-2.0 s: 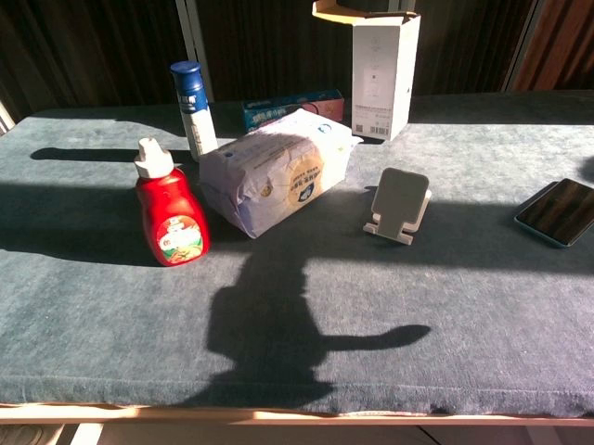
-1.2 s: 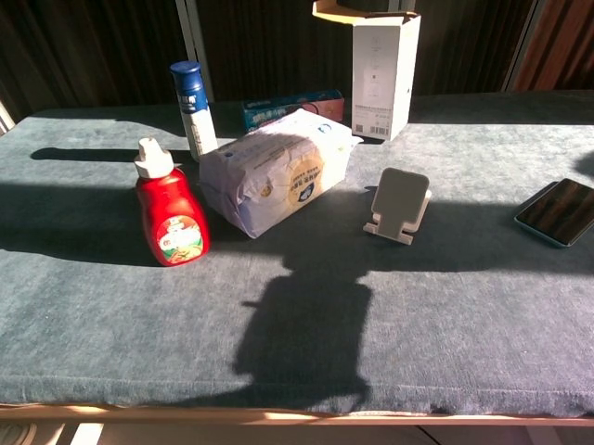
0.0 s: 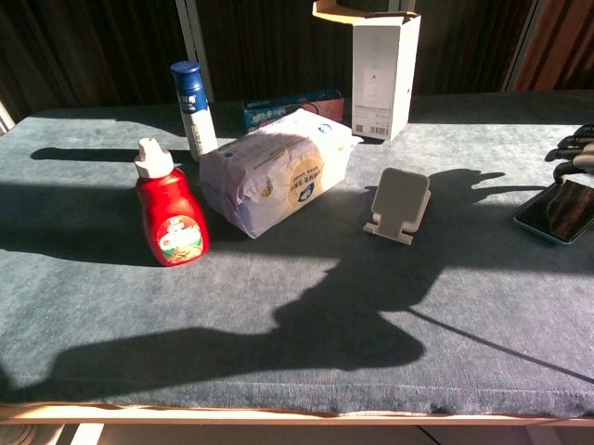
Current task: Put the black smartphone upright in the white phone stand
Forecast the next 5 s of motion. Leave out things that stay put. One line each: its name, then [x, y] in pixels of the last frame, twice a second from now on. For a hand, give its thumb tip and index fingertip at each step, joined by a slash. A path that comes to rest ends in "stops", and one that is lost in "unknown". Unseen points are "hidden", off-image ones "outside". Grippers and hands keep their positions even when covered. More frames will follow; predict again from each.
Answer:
black smartphone: [564, 210] [563, 210] [562, 211] [561, 216] [559, 227] [556, 233] [551, 229] [547, 209] [544, 171] [510, 138] [448, 131]
right robot hand: [592, 209]/[560, 181] [592, 209]/[556, 182] [592, 211]/[545, 182] [592, 216]/[545, 189] [592, 228]/[541, 199] [592, 240]/[541, 205] [588, 239]/[541, 199] [583, 216]/[535, 174] [584, 172]/[529, 133] [548, 125]/[487, 97] [483, 108]/[421, 91]

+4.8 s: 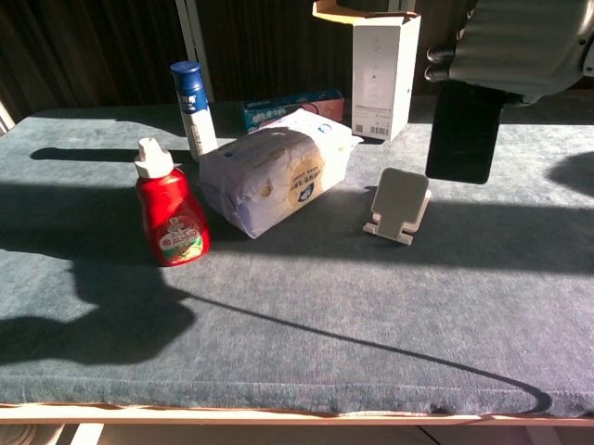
black smartphone: [467, 126] [420, 138] [418, 162] [417, 165] [417, 174] [409, 175] [403, 181] stops
right robot hand: [504, 104]/[442, 85] [451, 114]/[389, 101] [450, 142]/[388, 128] [449, 148]/[387, 133] [451, 162]/[390, 141] [444, 165]/[385, 142] [438, 172]/[379, 149] [437, 175]/[379, 151] [437, 176]/[379, 152] [437, 179]/[377, 155] [444, 181]/[368, 150]

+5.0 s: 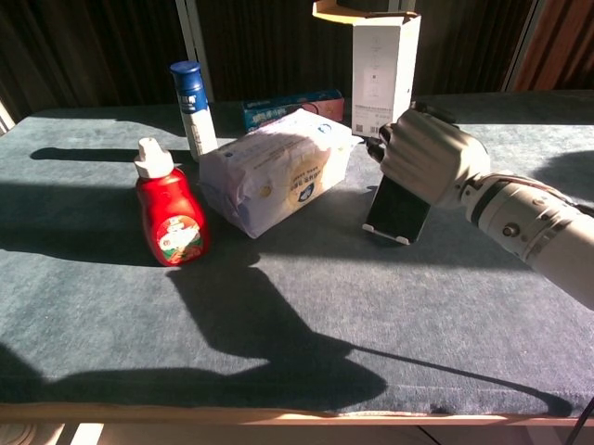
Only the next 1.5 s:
right robot hand: [444, 181]/[368, 150] [452, 182]/[369, 140] [479, 182]/[394, 111] outside

